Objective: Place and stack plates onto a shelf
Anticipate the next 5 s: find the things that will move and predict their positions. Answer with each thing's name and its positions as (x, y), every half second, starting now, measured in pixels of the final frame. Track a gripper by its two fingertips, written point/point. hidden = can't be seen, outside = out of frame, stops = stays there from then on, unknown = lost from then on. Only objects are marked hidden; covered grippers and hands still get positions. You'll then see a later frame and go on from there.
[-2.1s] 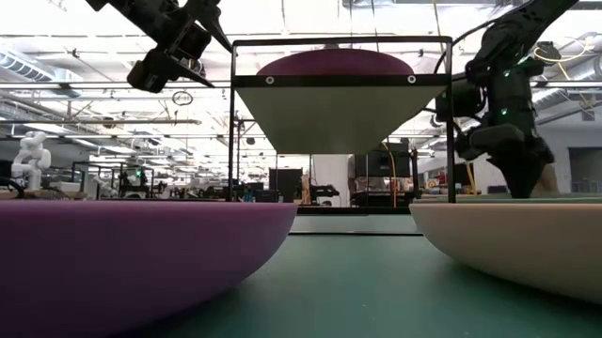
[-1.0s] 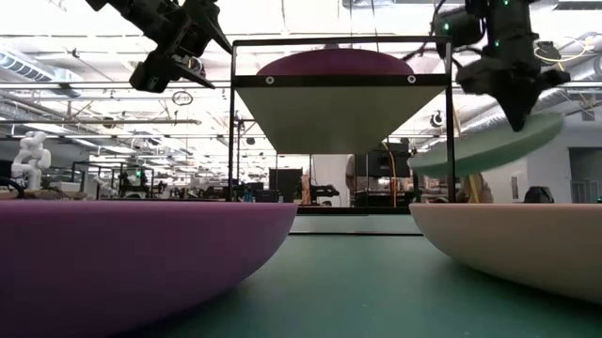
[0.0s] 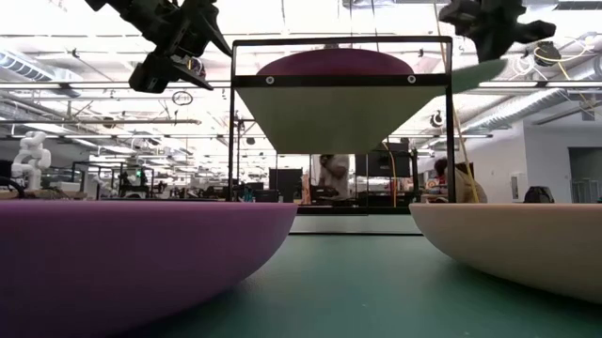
light green plate: (434, 88) (375, 62) hidden hidden hidden hidden hidden hidden hidden hidden hidden
robot's right gripper: (485, 75)/(485, 75) (408, 63)/(408, 63) (372, 82)/(372, 82) (353, 102)/(353, 102) (366, 114)/(366, 114) (368, 127)/(369, 127) (368, 121)/(369, 122) (377, 120)/(381, 122) (381, 94)/(393, 102) (384, 77)/(384, 78) (368, 105)/(368, 105)

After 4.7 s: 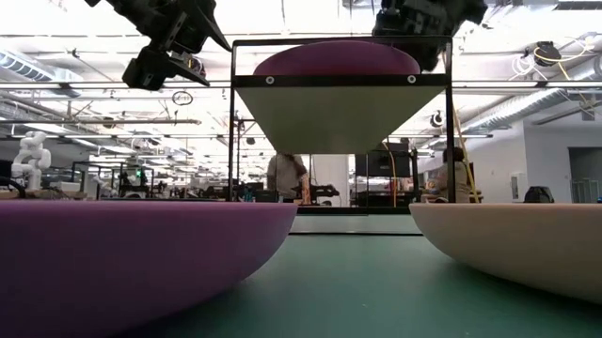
robot's left gripper: (210, 84)/(230, 50) (208, 81)/(228, 47) (208, 81)/(228, 47) (208, 82)/(229, 48) (209, 82)/(229, 48) (209, 83)/(229, 49) (210, 84)/(230, 50) (210, 84)/(230, 50) (205, 100)/(227, 72) (153, 144)/(179, 129) (144, 183)/(161, 180)
robot's right gripper: (382, 95)/(382, 95) (367, 105)/(367, 105) (366, 110)/(366, 110) (362, 104)/(362, 104) (362, 78)/(362, 78) (362, 93)/(362, 93) (360, 101)/(360, 101) (359, 103)/(359, 103) (352, 49)/(352, 49) (366, 10)/(366, 10) (372, 8)/(372, 8)

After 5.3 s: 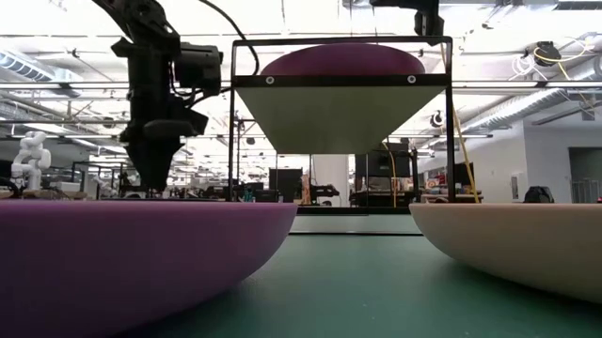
dark green plate: hidden hidden hidden hidden (160, 198) (167, 171) (178, 133) (205, 61) (249, 17) (292, 4) (325, 8)
robot's left gripper: (152, 189)/(161, 191) (167, 189)/(168, 192) (148, 202)/(147, 207) (146, 212)/(145, 220) (147, 210)/(147, 211) (164, 166)/(164, 166) (160, 130)/(160, 130) (175, 41)/(174, 41) (211, 9)/(210, 9) outside outside/(265, 0)
robot's right gripper: (374, 6)/(374, 6) (375, 9)/(375, 9) (375, 9)/(375, 9) (375, 9)/(375, 9) (375, 9)/(375, 9) (375, 10)/(375, 10) (374, 13)/(374, 13) (374, 14)/(374, 14) (382, 19)/(382, 19) (421, 25)/(421, 25) (423, 26)/(423, 26)

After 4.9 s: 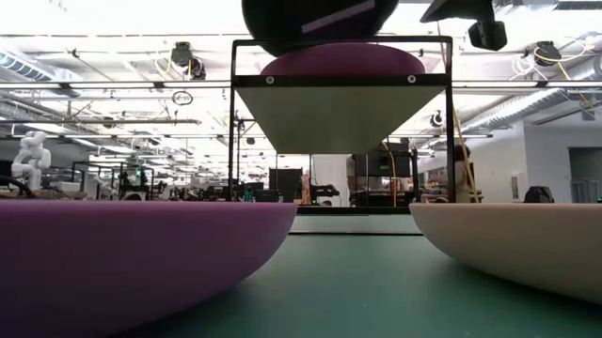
dark green plate: (321, 5) (340, 19) (338, 29) (336, 38) (336, 47) (339, 53) (340, 55) stops
robot's left gripper: outside (282, 15)/(279, 16) (285, 24)/(282, 25) (281, 33)/(277, 34) (280, 40)/(276, 42) (286, 39)/(271, 42) outside (278, 12)/(275, 9) (279, 44)/(278, 42) (284, 46)/(282, 44) (284, 32)/(283, 30)
robot's right gripper: (422, 25)/(422, 25) (424, 27)/(424, 27) (424, 27)/(424, 27) (424, 27)/(424, 27) (424, 27)/(424, 27) (424, 27)/(424, 27) (425, 25)/(425, 25) (425, 25)/(425, 25) (426, 24)/(426, 24) (417, 25)/(417, 25) (408, 66)/(408, 66)

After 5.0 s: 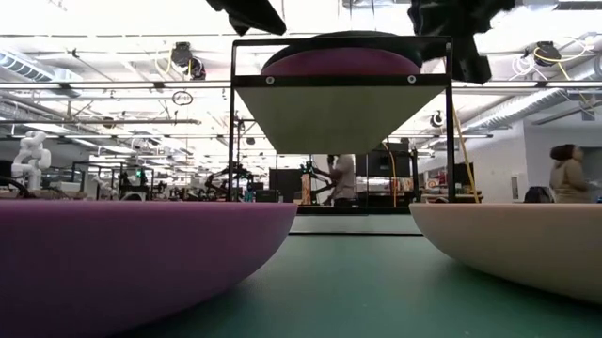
beige plate: (527, 247) (527, 247) (527, 247) (527, 247) (527, 247) (527, 247) (527, 247) (524, 248) (508, 254) (481, 261) (455, 266)
purple plate: (124, 263) (124, 263) (124, 263) (124, 263) (124, 263) (124, 263) (124, 263) (124, 263) (124, 263) (116, 261) (104, 258)
robot's left gripper: (284, 32)/(283, 30) (283, 31)/(282, 29) (279, 23)/(279, 20) (258, 17)/(258, 15) (234, 10)/(234, 7) stops
robot's right gripper: (408, 66)/(408, 66) (397, 64)/(397, 64) (406, 20)/(406, 20) (465, 30)/(465, 30) (555, 69)/(555, 69) outside/(600, 133) outside outside outside outside outside

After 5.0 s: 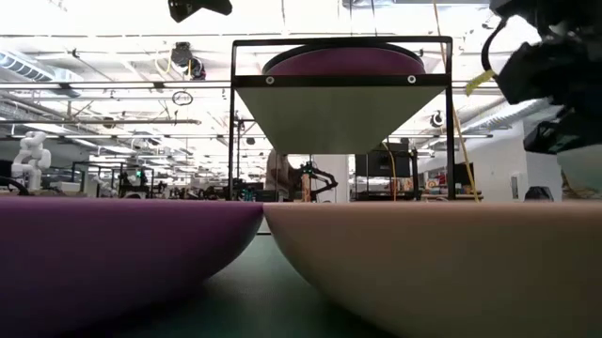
pale green deep plate: (585, 169) (563, 51) (555, 6) hidden hidden hidden hidden (341, 13) (342, 17) (345, 24) (346, 28)
robot's left gripper: (230, 12)/(230, 9) (229, 13)/(229, 10) (227, 17)/(227, 15) (226, 18)/(226, 16) (226, 18)/(226, 16) (226, 18)/(226, 15) (206, 25)/(206, 22) (144, 41)/(140, 24) (115, 51)/(98, 29) (57, 119)/(34, 109) (67, 122)/(48, 110)
robot's right gripper: outside outside (568, 14)/(568, 14) outside outside outside outside (384, 40)/(384, 40) (392, 62)/(392, 62) (400, 71)/(400, 72) (401, 72)/(401, 73)

